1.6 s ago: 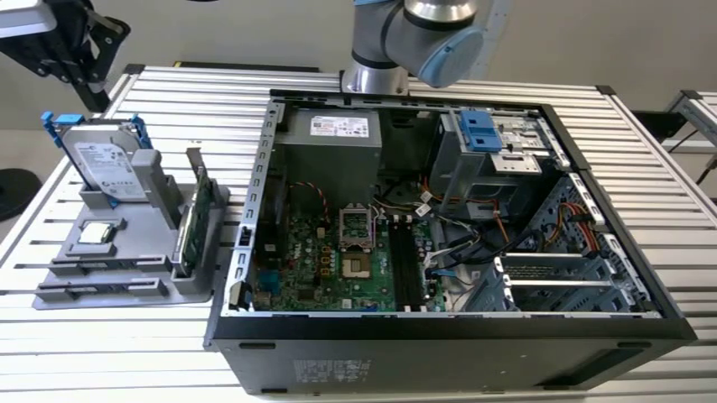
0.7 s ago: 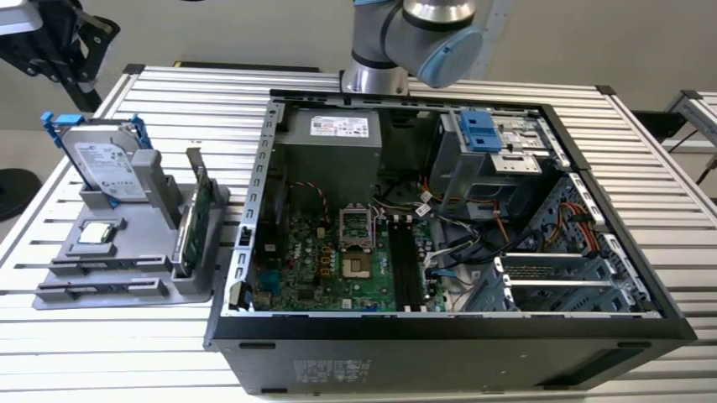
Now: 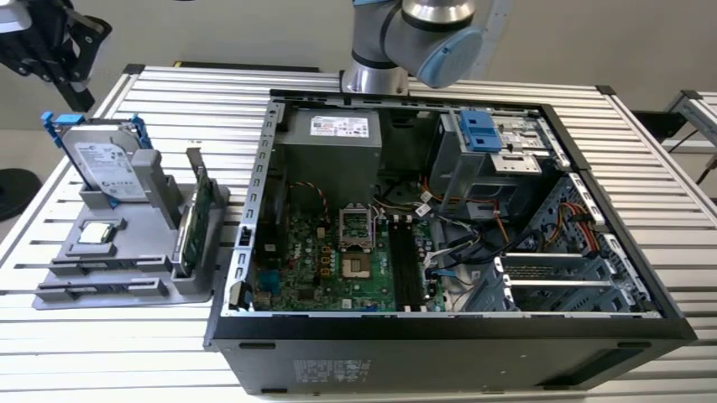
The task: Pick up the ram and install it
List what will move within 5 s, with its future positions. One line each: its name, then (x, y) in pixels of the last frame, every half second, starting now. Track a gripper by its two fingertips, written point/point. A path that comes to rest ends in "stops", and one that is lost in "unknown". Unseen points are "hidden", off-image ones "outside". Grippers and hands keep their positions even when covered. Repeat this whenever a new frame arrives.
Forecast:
gripper: (85, 109)/(85, 109) (80, 109)/(80, 109) (75, 109)/(75, 109) (70, 109)/(70, 109) (64, 109)/(64, 109) (58, 109)/(58, 109) (56, 109)/(56, 109) (56, 109)/(56, 109) (53, 113)/(53, 113) (50, 117)/(50, 117) (47, 120)/(47, 120)

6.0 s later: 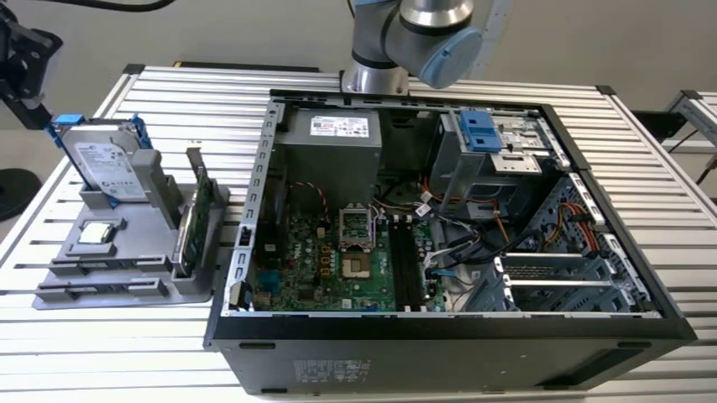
gripper: (42, 127)/(42, 127) (40, 130)/(40, 130) (37, 133)/(37, 133) (35, 136)/(35, 136) (33, 139)/(33, 139) (30, 142)/(30, 142) (28, 145)/(28, 145) (25, 148)/(25, 148) (23, 151)/(23, 151) (21, 154)/(21, 154) (18, 157)/(18, 157)

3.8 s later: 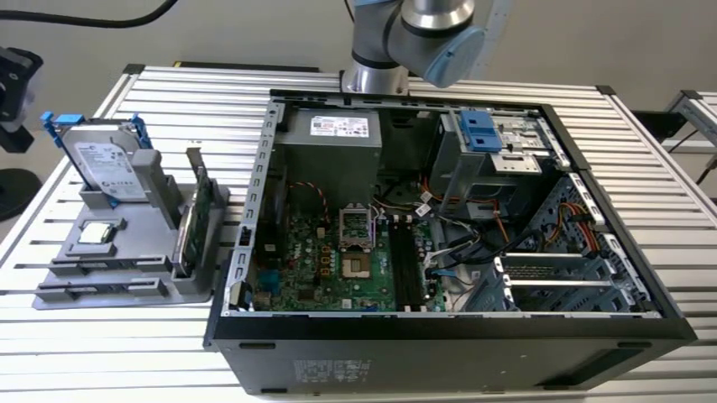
gripper: (24, 150)/(24, 150) (22, 153)/(22, 153) (19, 156)/(19, 156) (17, 159)/(17, 159) (14, 162)/(14, 162) (12, 165)/(12, 165) (10, 168)/(10, 168) (8, 170)/(8, 170) (6, 173)/(6, 173) (3, 176)/(3, 176) (2, 178)/(2, 178)

